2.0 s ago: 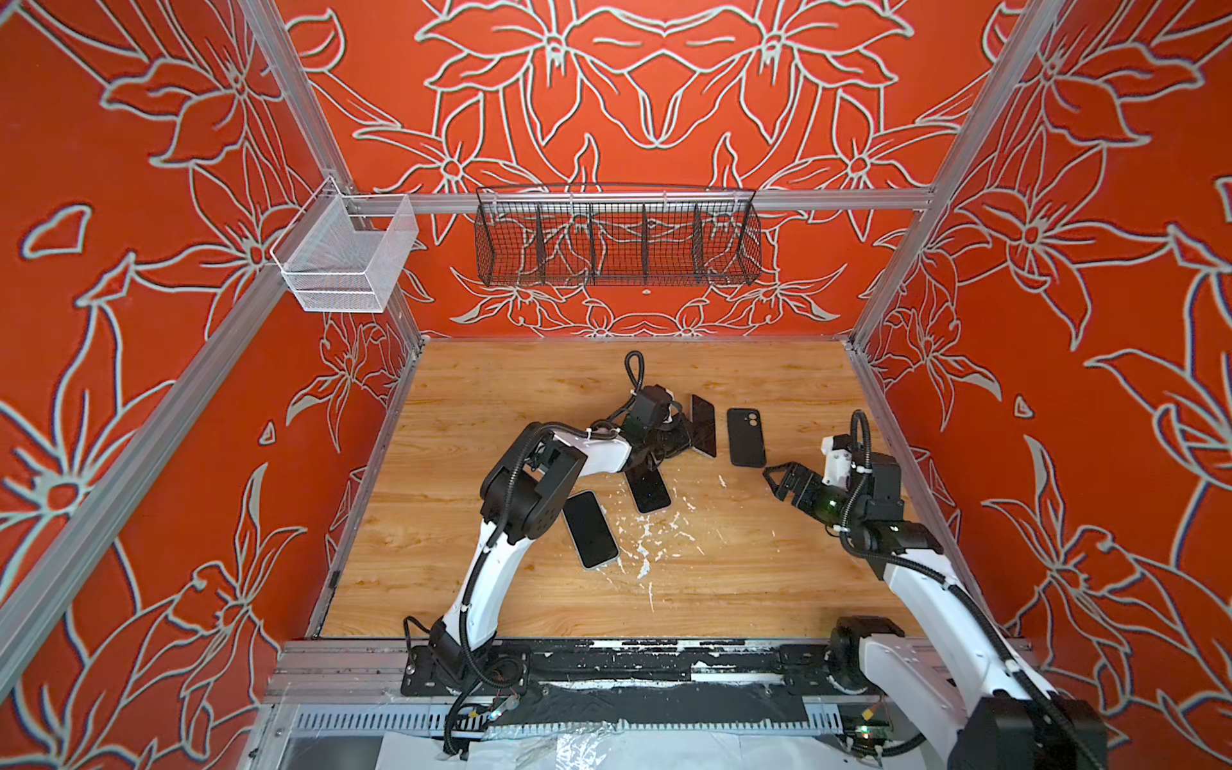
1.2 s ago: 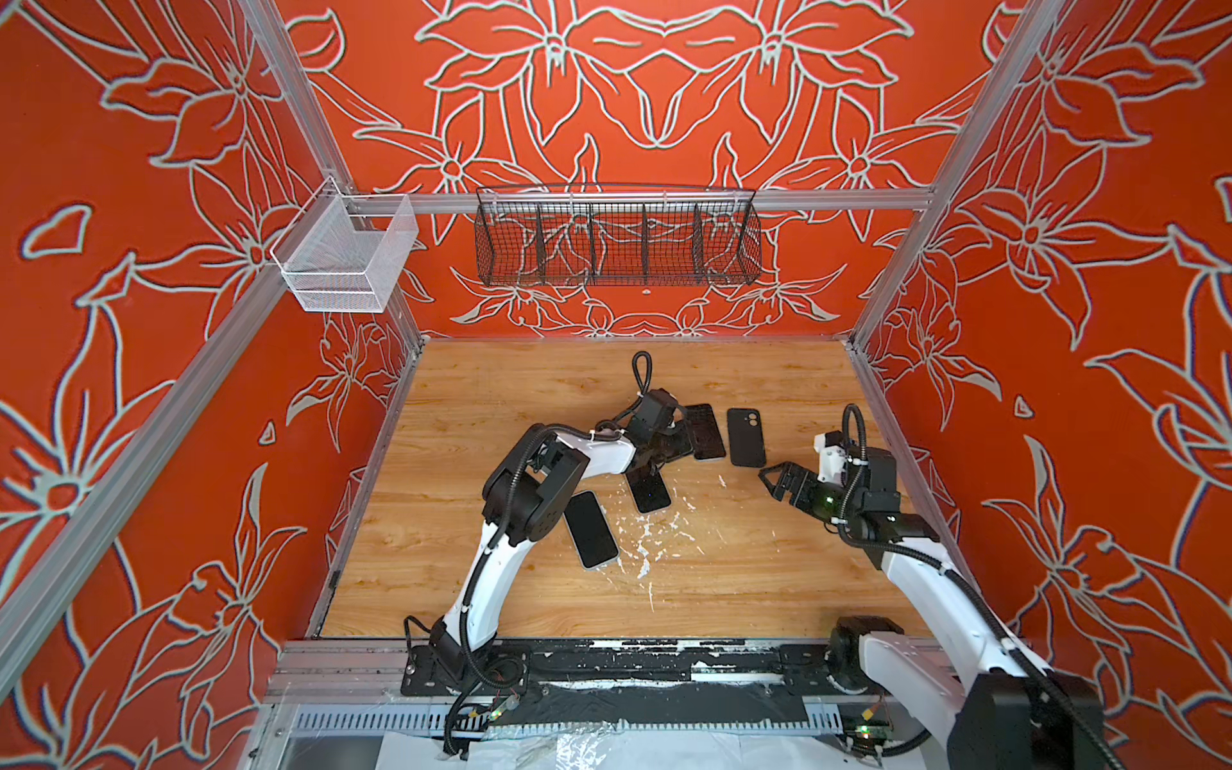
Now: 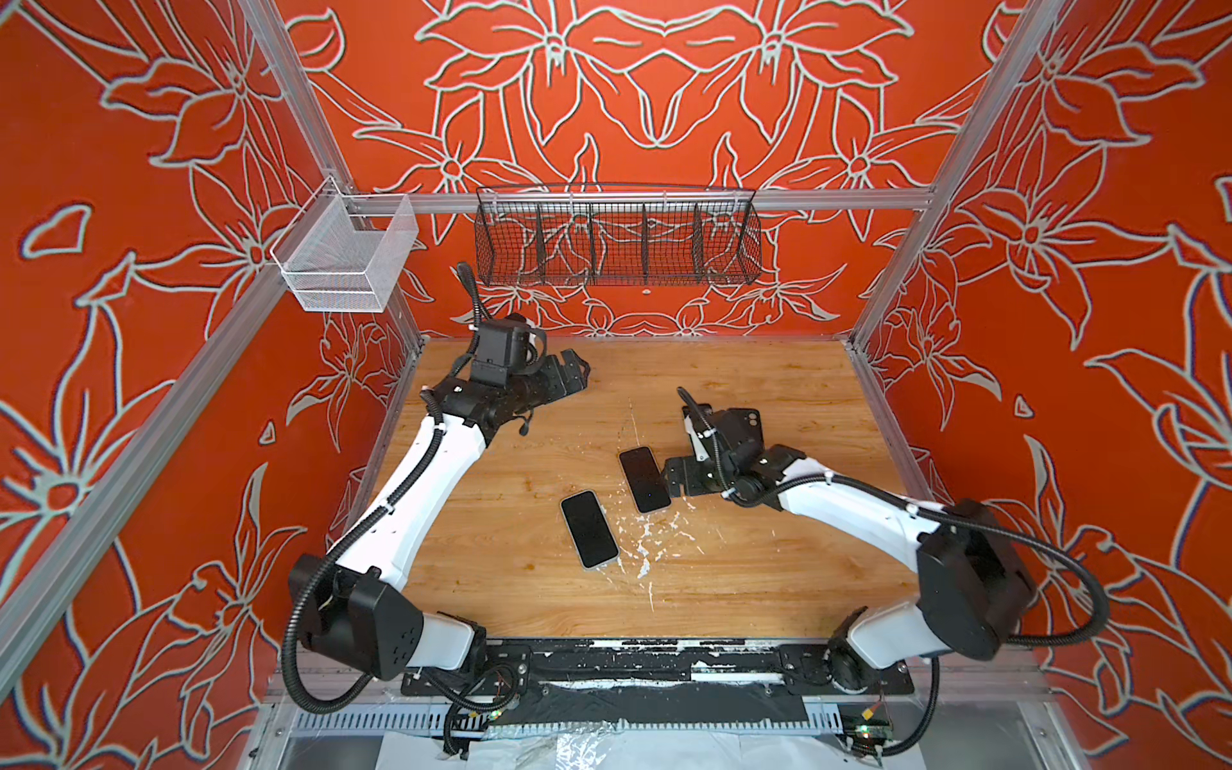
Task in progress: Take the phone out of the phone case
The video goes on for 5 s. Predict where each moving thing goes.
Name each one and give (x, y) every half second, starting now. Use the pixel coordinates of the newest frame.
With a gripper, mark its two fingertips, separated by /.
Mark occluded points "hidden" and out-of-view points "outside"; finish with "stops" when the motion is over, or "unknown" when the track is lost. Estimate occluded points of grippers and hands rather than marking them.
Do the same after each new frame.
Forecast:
left gripper: (576, 354)/(589, 368) (543, 361)/(557, 375) (524, 366)/(537, 379) (526, 366)/(539, 380) (527, 368)/(541, 381) (530, 370)/(544, 384) (545, 385)/(563, 403) (577, 418)/(594, 437) (610, 427)/(622, 449) (612, 435)/(624, 456) (616, 441)/(624, 458)
right gripper: (666, 466)/(670, 493) (640, 473)/(648, 501) (623, 477)/(633, 506) (621, 478)/(631, 506) (618, 479)/(628, 504) (620, 479)/(630, 504) (624, 479)/(636, 504) (633, 475)/(645, 501) (631, 474)/(643, 495) stops

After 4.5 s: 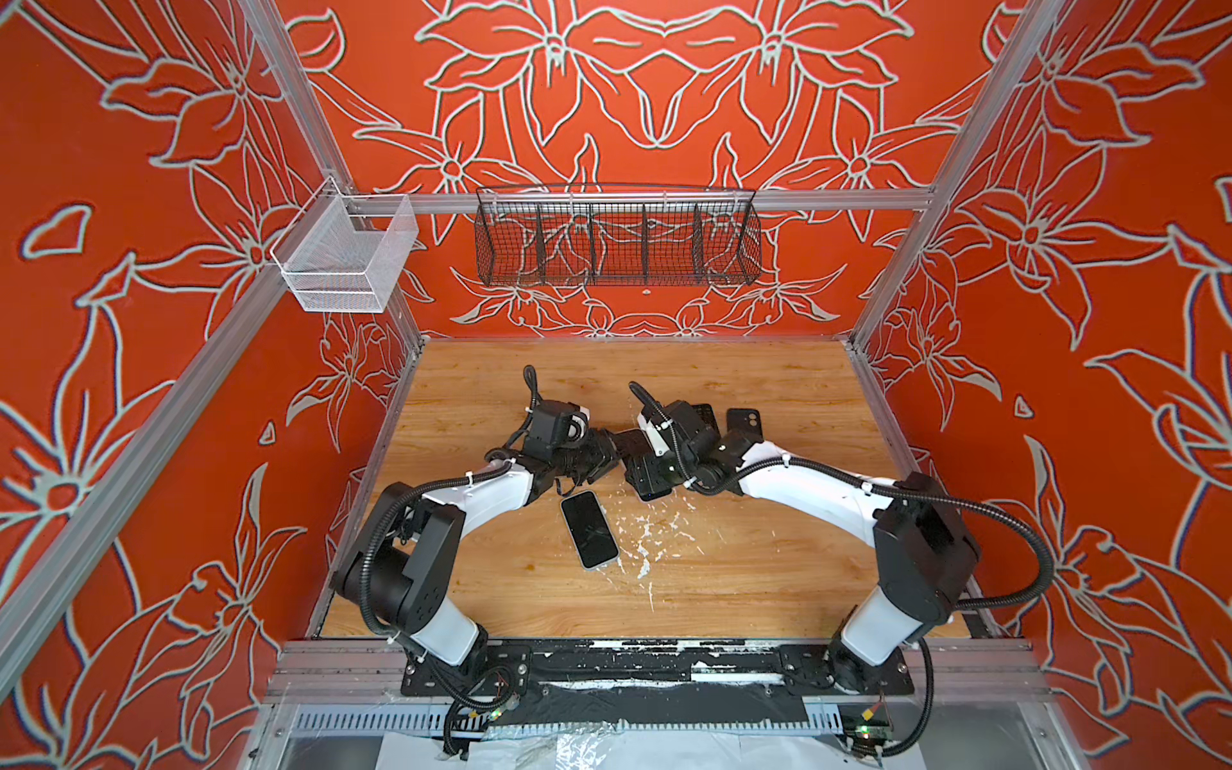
phone in pale pink case: (643, 464) (643, 466) (643, 466) (641, 465) (641, 456) (640, 439) (641, 424) (646, 416) stops
left gripper: (612, 435)/(624, 456) (616, 441)/(624, 458) (622, 447)/(622, 458) (622, 448)/(622, 457) (622, 439)/(620, 450) (622, 422)/(619, 434) (622, 411)/(620, 422) (627, 407)/(625, 418) stops
right gripper: (628, 470)/(639, 491) (628, 472)/(639, 493) (628, 470)/(639, 491) (631, 460)/(642, 484) (653, 446)/(669, 477) (671, 448)/(697, 479) (672, 456)/(701, 487) (657, 456)/(688, 487) (658, 446)/(685, 479) stops

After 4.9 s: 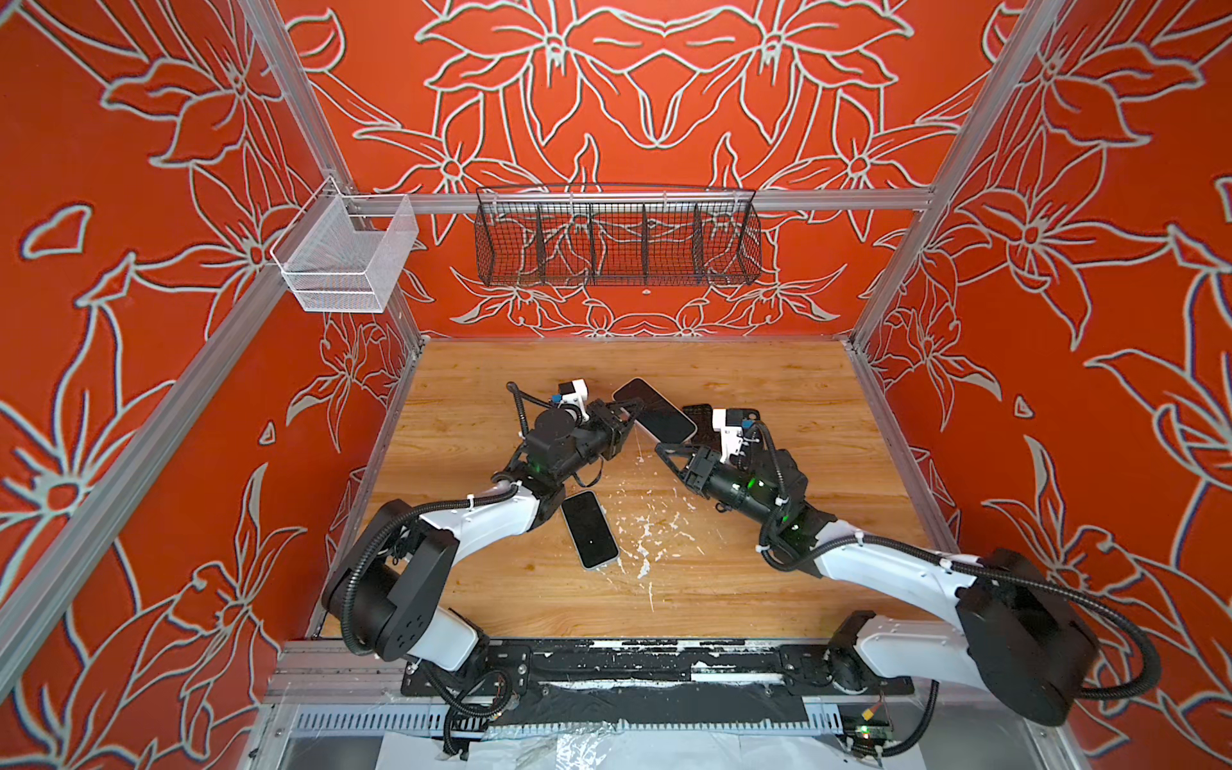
phone in pale pink case: (654, 414) (657, 413) (660, 412) (661, 414) (664, 418) (666, 422) (676, 424) (673, 410) (669, 406) (658, 410) (628, 398)
left gripper: (635, 406)/(631, 418) (638, 406)/(634, 418) (640, 406)/(637, 418) (642, 407)/(638, 419) (646, 410)/(641, 422) (649, 412)/(643, 425) (657, 413)/(653, 427) (655, 400)/(650, 412) (651, 393)/(646, 405) (645, 391)/(641, 400) (618, 377)/(612, 387)
right gripper: (656, 447)/(683, 479) (658, 445)/(684, 479) (660, 443)/(685, 479) (661, 445)/(685, 481) (664, 451)/(684, 485) (666, 456)/(683, 489) (673, 463)/(693, 495) (680, 469)/(703, 500) (677, 477)/(706, 510) (672, 475)/(705, 510) (676, 468)/(714, 499)

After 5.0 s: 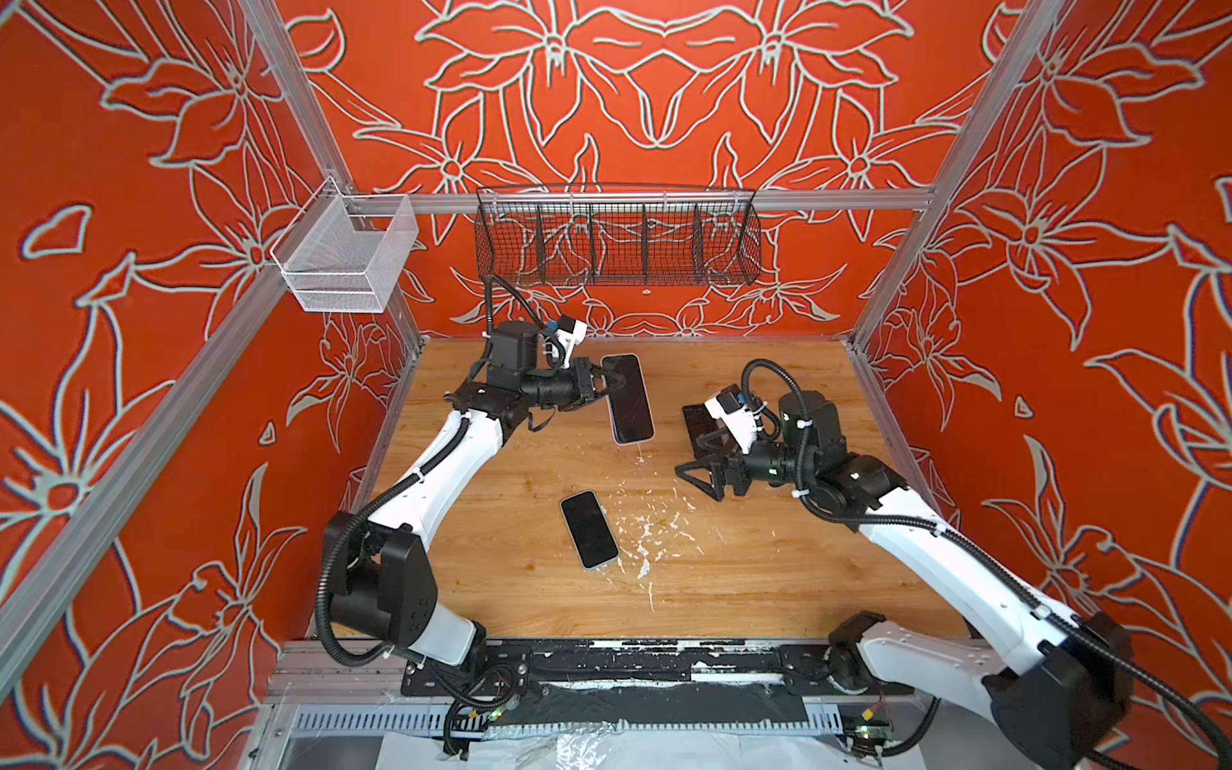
phone in pale pink case: (628, 398) (614, 404) (641, 425) (645, 437) (648, 435) (649, 435) (652, 438) (656, 439) stops
left gripper: (618, 377)/(612, 387) (614, 383)/(606, 389) (645, 402)/(633, 410) (651, 412)/(639, 420) (654, 410)/(641, 420) (654, 410)/(641, 420) (658, 415)/(644, 423) (663, 416)/(649, 424) stops
right gripper: (676, 468)/(714, 499) (666, 475)/(689, 450) (654, 493)/(668, 466) (649, 499)/(667, 478) (650, 494)/(665, 481) (651, 493)/(664, 481) (652, 496)/(666, 484) (656, 498)/(669, 485) stops

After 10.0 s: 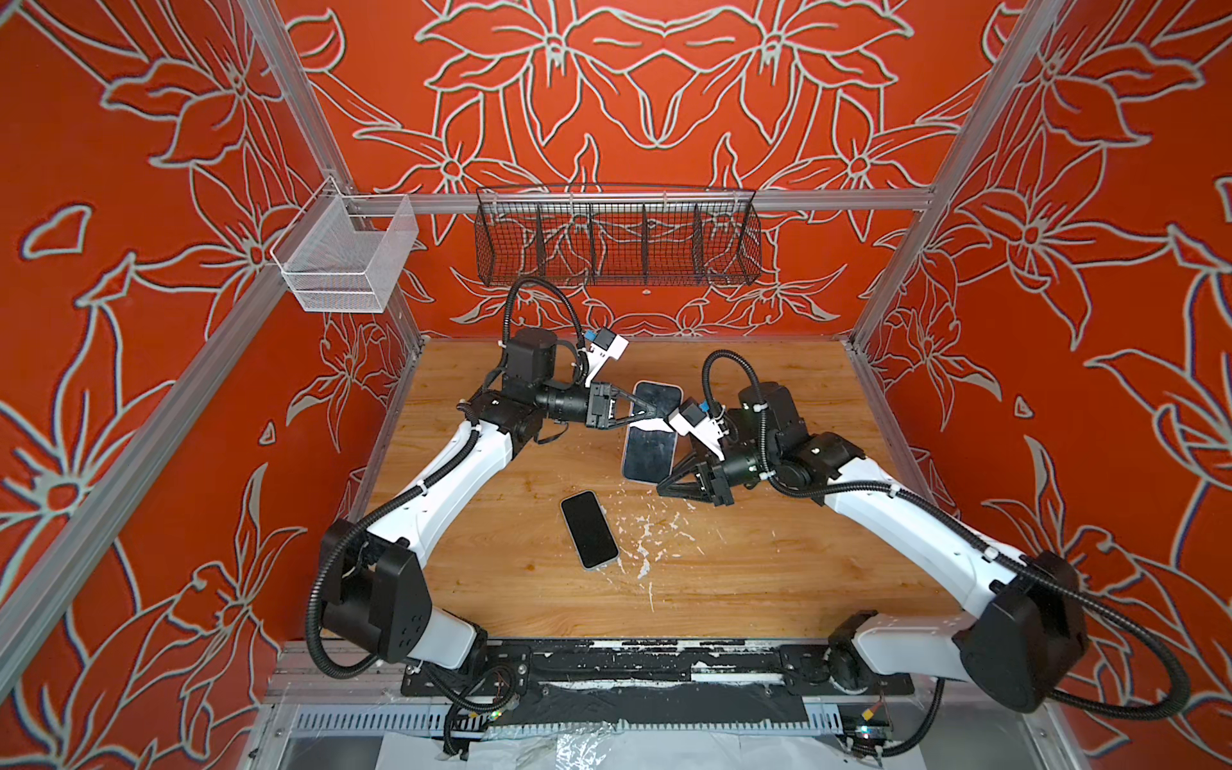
phone in pale pink case: (651, 431) (654, 435) (656, 434) (646, 427) (630, 417) (617, 411) stops
left gripper: (654, 408)/(641, 418) (660, 410)/(646, 419) (662, 409)/(648, 418) (647, 403)/(635, 413) (621, 396)/(613, 405) (605, 395)/(599, 407) stops
right gripper: (656, 493)/(668, 479) (655, 496)/(668, 483) (658, 495)/(672, 482) (666, 494)/(677, 478) (674, 493)/(683, 472) (655, 477)/(669, 463) (639, 464)/(656, 454) (637, 459)/(652, 449) stops

